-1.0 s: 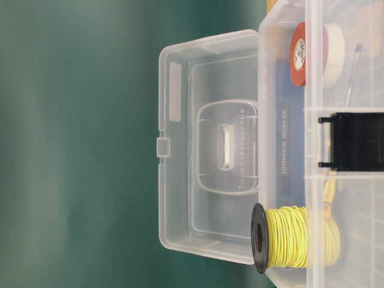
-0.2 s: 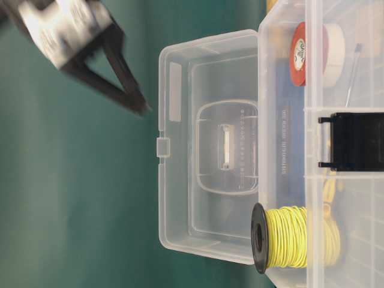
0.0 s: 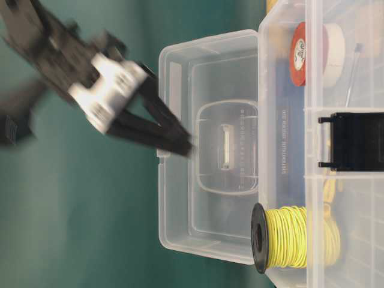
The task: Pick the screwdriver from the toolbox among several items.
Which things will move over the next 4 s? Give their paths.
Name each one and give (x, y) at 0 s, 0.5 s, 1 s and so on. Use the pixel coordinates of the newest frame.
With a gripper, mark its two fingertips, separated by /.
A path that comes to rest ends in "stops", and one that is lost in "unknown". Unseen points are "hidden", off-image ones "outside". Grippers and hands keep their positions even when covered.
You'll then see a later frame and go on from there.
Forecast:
yellow and black screwdriver: (338, 146) (338, 145) (337, 142) (250, 139) (296, 170) hidden hidden hidden hidden
black robot gripper: (190, 158)/(195, 148) (296, 184)/(298, 176) (325, 179)/(325, 168) (249, 171)/(249, 161) (301, 205)/(303, 192) outside outside (228, 183)/(233, 177) outside

